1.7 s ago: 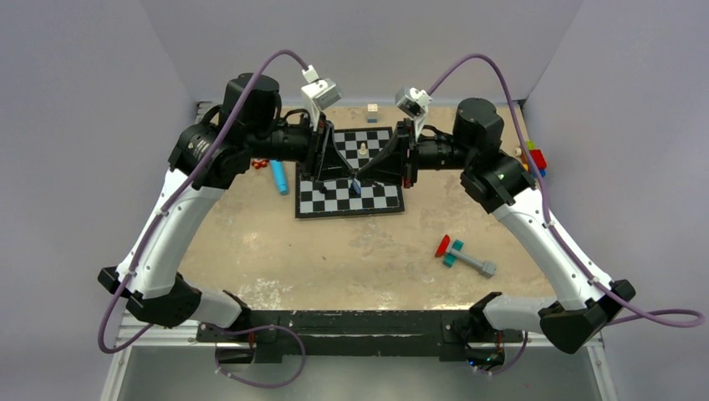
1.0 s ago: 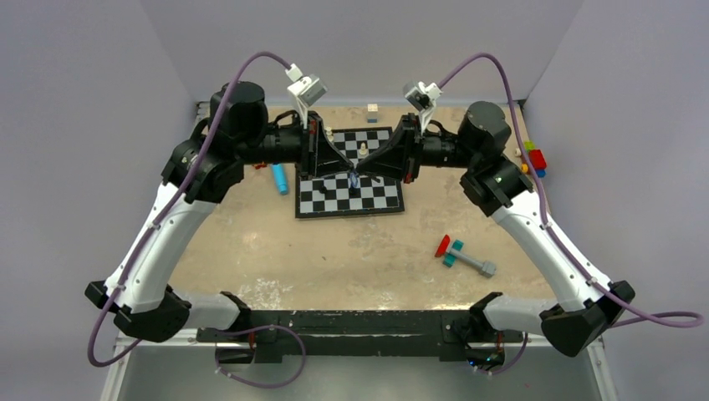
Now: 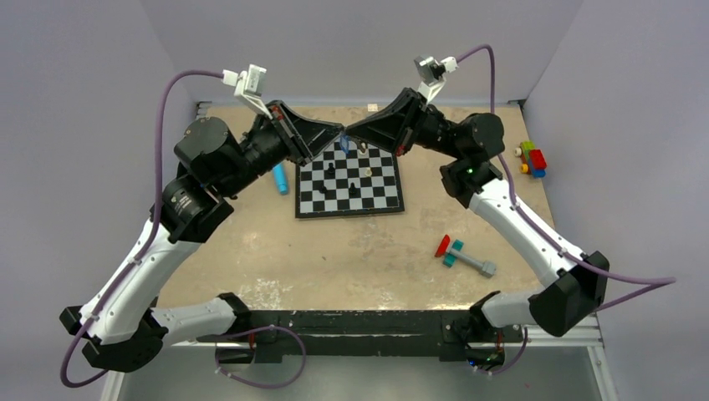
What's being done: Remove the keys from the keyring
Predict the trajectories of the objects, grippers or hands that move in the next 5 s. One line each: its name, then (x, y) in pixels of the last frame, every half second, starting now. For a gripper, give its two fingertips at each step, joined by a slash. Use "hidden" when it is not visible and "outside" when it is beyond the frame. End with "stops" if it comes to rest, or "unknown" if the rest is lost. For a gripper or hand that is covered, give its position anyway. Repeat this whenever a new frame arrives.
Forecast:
blue key tag with ring: (345, 142) (351, 156) (359, 167) (354, 177) stops
small silver key: (346, 132) (350, 144) (351, 157) (352, 165) stops
robot's left gripper: (343, 126)/(343, 126) (321, 130)/(341, 133) (328, 134)/(337, 145) (347, 163)/(351, 170) (350, 165)/(353, 169) (352, 166)/(354, 168) (342, 150)/(351, 161) (345, 154)/(350, 159) (341, 155)/(350, 163) (336, 149)/(344, 156) (344, 158)/(348, 163)
robot's right gripper: (347, 129)/(347, 129) (348, 130)/(348, 130) (353, 159)/(353, 159) stops

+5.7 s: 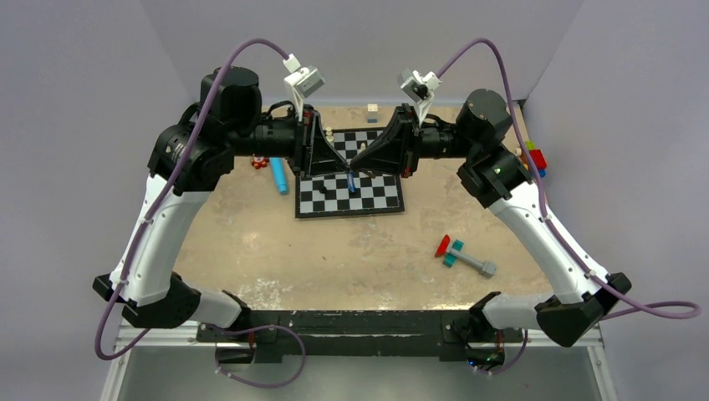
robot's left gripper: (348, 164)/(350, 166) (345, 161)/(351, 167) (348, 157)/(350, 159) (347, 157)/(350, 161) (347, 161)/(347, 161) (345, 158)/(345, 158) (345, 156)/(345, 156) (345, 157)/(345, 157) (343, 154)/(343, 154) (336, 140)/(336, 140) (338, 133)/(343, 134)

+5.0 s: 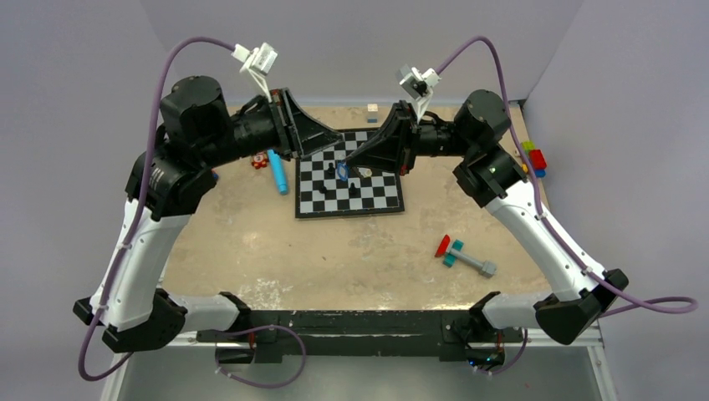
blue key tag with ring: (342, 171) (346, 177) (346, 177) (345, 177) (344, 168) (340, 159) (340, 150) (334, 155) (328, 163) (323, 183) (317, 223)
small silver key: (346, 162) (348, 167) (348, 167) (348, 166) (346, 158) (346, 153) (350, 160) (351, 165) (365, 160) (378, 163) (379, 182)
robot's left gripper: (337, 134)/(341, 135) (342, 150)/(347, 155) (342, 158)/(345, 162) (344, 160)/(344, 160) (341, 150)/(341, 150) (337, 138)/(337, 138) (338, 133)/(338, 133) (332, 140)/(332, 140) (340, 159)/(340, 159) (299, 167)/(299, 167) (305, 232)/(305, 232)
robot's right gripper: (347, 159)/(347, 159) (349, 165)/(349, 165) (349, 165)/(349, 164) (349, 164)/(349, 164) (348, 154)/(348, 154) (347, 148)/(347, 147) (345, 151)/(345, 151) (348, 155)/(348, 155) (358, 161)/(358, 161) (385, 145)/(385, 145) (378, 186)/(379, 186)

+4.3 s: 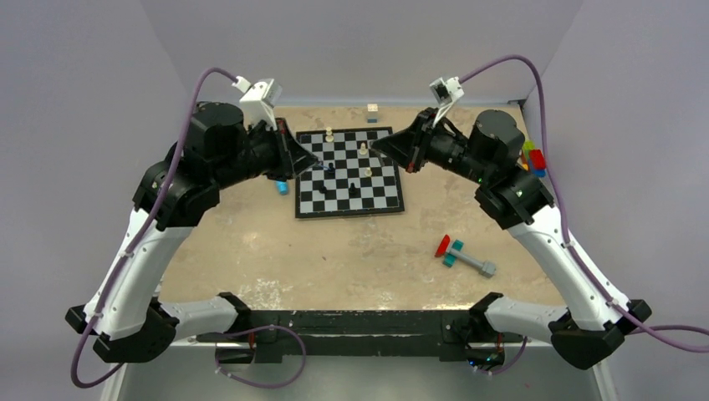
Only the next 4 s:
blue key tag with ring: (326, 167) (320, 207) (314, 247) (314, 260) stops
small silver key: (378, 155) (379, 175) (380, 194) (383, 216) (388, 243) (376, 245) stops
robot's left gripper: (317, 158)/(317, 158) (301, 213)/(301, 213) (309, 245)/(309, 245) (290, 238)/(322, 237) (282, 213)/(316, 210) (280, 204)/(314, 200) (273, 166)/(309, 165) (235, 166)/(273, 169) (241, 159)/(279, 161)
robot's right gripper: (375, 142)/(375, 142) (378, 171)/(379, 171) (378, 189)/(378, 189) (379, 205)/(379, 205) (378, 236)/(385, 236) (380, 225)/(406, 223) (391, 171)/(420, 163) (423, 168)/(454, 167) (423, 163)/(455, 164)

